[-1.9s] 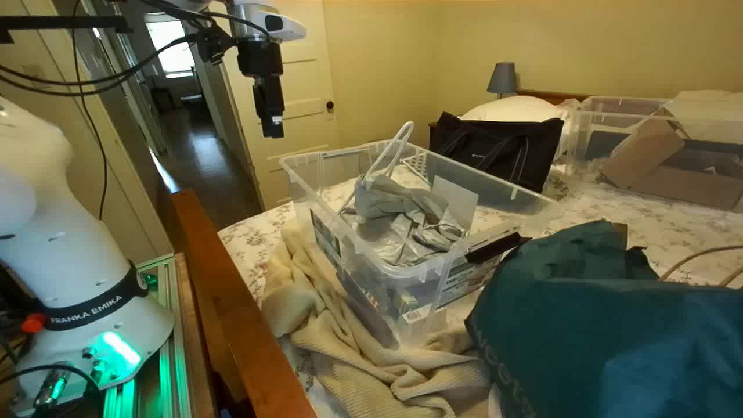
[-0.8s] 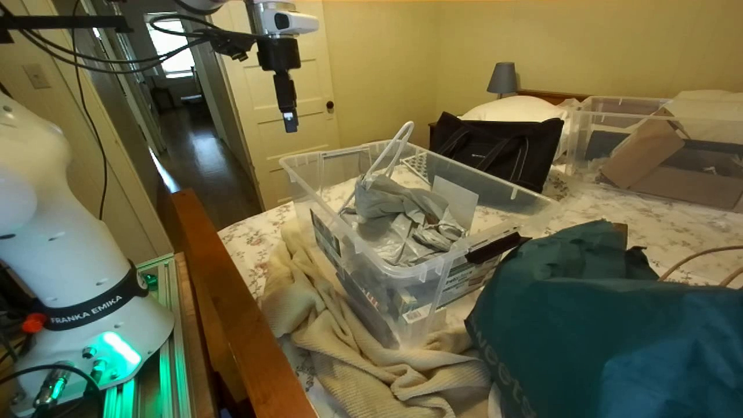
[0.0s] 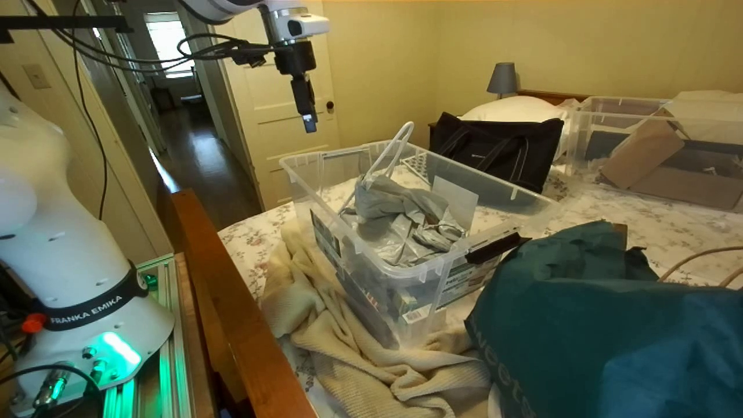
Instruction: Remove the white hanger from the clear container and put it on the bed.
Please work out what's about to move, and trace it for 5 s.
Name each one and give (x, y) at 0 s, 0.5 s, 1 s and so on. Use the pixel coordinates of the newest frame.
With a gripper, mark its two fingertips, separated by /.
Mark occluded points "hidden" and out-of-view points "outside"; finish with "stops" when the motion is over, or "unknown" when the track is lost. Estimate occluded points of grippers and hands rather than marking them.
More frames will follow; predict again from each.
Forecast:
gripper: (313, 131)/(315, 123) (341, 143)/(342, 133) (356, 149)/(359, 140) (368, 151)/(370, 145) (372, 152)/(375, 144) (381, 161)/(386, 154) (390, 167)/(394, 162) (393, 167)/(394, 166) (392, 169)/(392, 168) (393, 165)/(393, 165) (392, 162)/(393, 161)

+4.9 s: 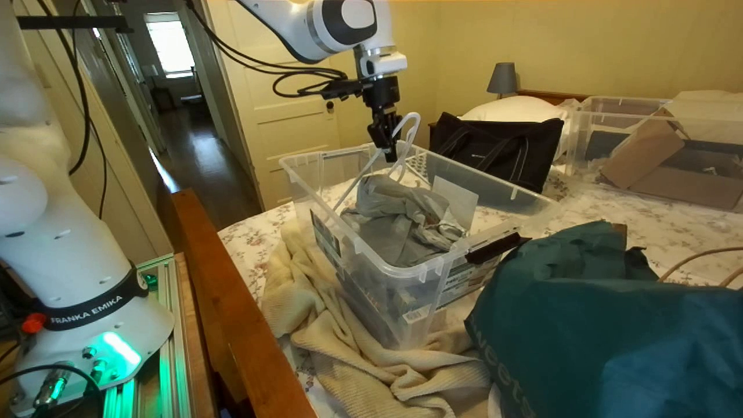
white plastic hanger: (383, 170) (384, 164) (384, 157) (381, 147) (383, 139) (386, 130) (387, 122) (382, 116) (378, 105) (378, 98) (384, 92)
gripper: (393, 162)/(394, 161) (390, 159)/(391, 158) (385, 151)/(386, 150) (378, 140)/(380, 138) (379, 132)/(380, 131) (386, 116)/(387, 114) (385, 93)/(386, 91) (380, 89)/(380, 86) (373, 81)/(373, 79) (374, 73)/(374, 71) (376, 74)/(376, 72)

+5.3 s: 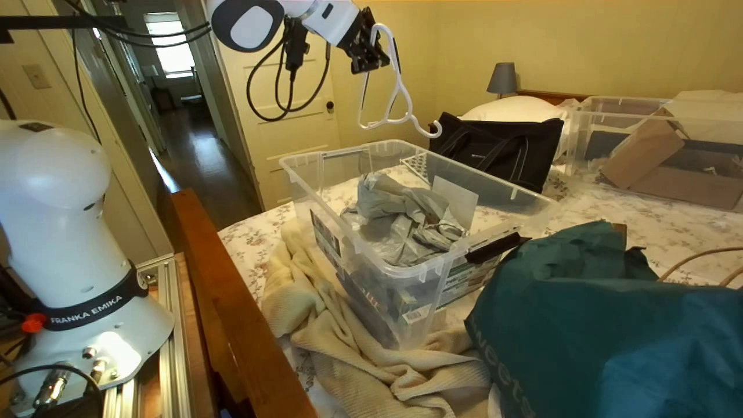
white plastic hanger: (389, 88) (404, 82) (417, 82) (426, 89) (435, 97) (457, 123) (494, 170) (514, 195) (523, 204) stops
gripper: (386, 64)/(386, 62) (403, 53)/(403, 51) (421, 58)/(421, 56) (434, 65)/(434, 63) (439, 66)/(440, 65) (438, 72)/(438, 70) (440, 83)/(441, 74) (449, 95)/(451, 72) (451, 105)/(455, 78) (449, 113)/(453, 89) (434, 120)/(432, 101)

